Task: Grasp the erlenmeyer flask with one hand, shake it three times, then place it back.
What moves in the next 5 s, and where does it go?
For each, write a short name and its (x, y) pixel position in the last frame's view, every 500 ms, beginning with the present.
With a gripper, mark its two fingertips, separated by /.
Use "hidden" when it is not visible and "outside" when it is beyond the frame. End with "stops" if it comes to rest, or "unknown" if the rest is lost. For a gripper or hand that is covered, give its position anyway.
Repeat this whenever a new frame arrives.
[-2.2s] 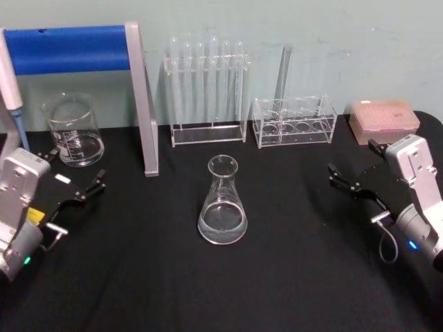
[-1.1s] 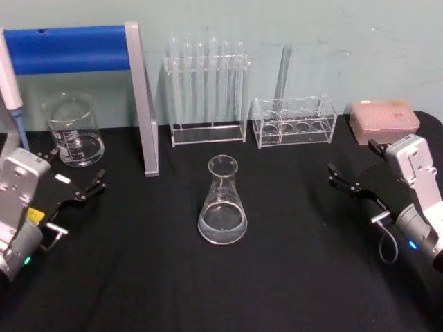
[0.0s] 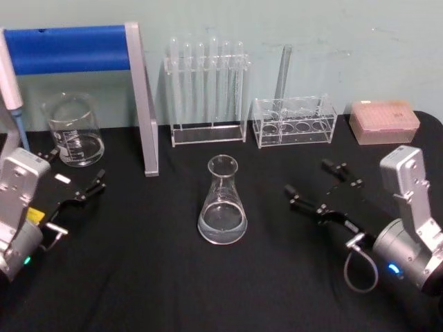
glass erlenmeyer flask: (223, 203) (223, 203) (223, 203) (223, 203) (223, 203) (223, 203) (223, 203) (225, 198) (235, 174) (244, 149) (238, 154)
robot's right gripper: (288, 188)/(324, 163) (253, 202)/(285, 176) (228, 205)/(257, 175) (216, 188)/(245, 160) (206, 183)/(235, 155) (202, 184)/(232, 156) (206, 180)/(228, 159) (210, 176)/(224, 163) (224, 144)/(240, 132) (237, 113)/(254, 102) (241, 111)/(258, 100)

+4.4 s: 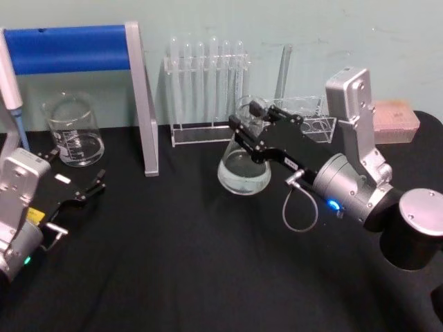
glass erlenmeyer flask: (246, 148) (239, 153) (233, 158) (222, 165) (205, 175) (188, 185) (200, 178) (221, 165) (241, 153) (235, 153) (223, 157)
robot's right gripper: (235, 116)/(253, 105) (240, 110)/(258, 99) (236, 115)/(254, 104) (191, 143)/(208, 129) (139, 177)/(155, 159) (152, 167)/(169, 151) (237, 125)/(254, 113) (285, 106)/(304, 96) (245, 116)/(263, 106) (181, 142)/(198, 128) (163, 150)/(180, 135)

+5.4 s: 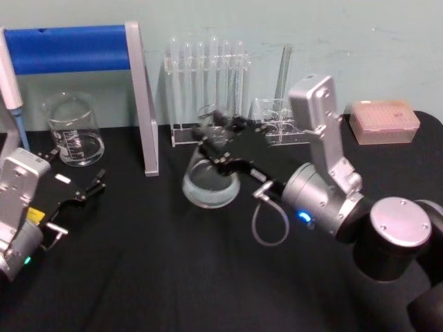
glass erlenmeyer flask: (213, 159) (274, 127) (313, 118) (299, 123) (242, 144) (199, 172) (195, 176) (243, 146) (300, 123) (311, 121) (275, 134)
robot's right gripper: (199, 128)/(217, 115) (268, 94)/(287, 85) (307, 85)/(327, 78) (297, 89)/(316, 82) (224, 114)/(242, 103) (176, 148)/(193, 133) (171, 153)/(187, 137) (230, 114)/(247, 102) (301, 88)/(321, 80) (316, 85)/(335, 78) (266, 102)/(284, 92)

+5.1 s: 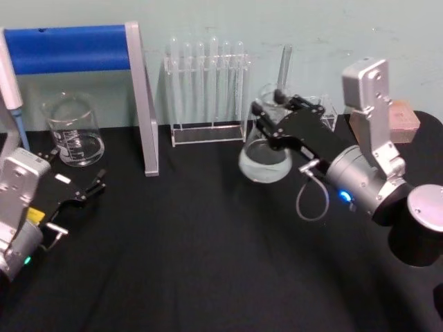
glass erlenmeyer flask: (268, 136) (242, 149) (242, 158) (240, 173) (238, 187) (237, 197) (237, 200) stops
robot's right gripper: (257, 105)/(275, 95) (230, 118)/(247, 106) (229, 128)/(246, 117) (228, 144)/(244, 133) (226, 160)/(242, 149) (226, 168)/(241, 158) (225, 172)/(241, 162) (225, 173)/(240, 162) (220, 175)/(245, 159) (216, 179)/(250, 156) (220, 187)/(254, 163)

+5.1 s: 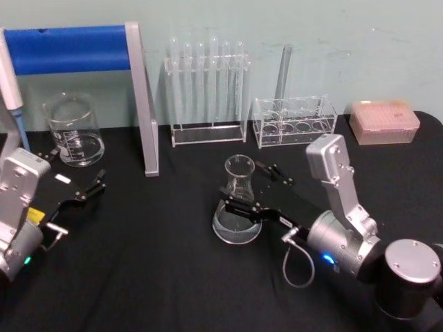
robot's right gripper: (224, 191)/(258, 166) (258, 202)/(292, 176) (300, 163)/(339, 145) (310, 153)/(350, 137) stops

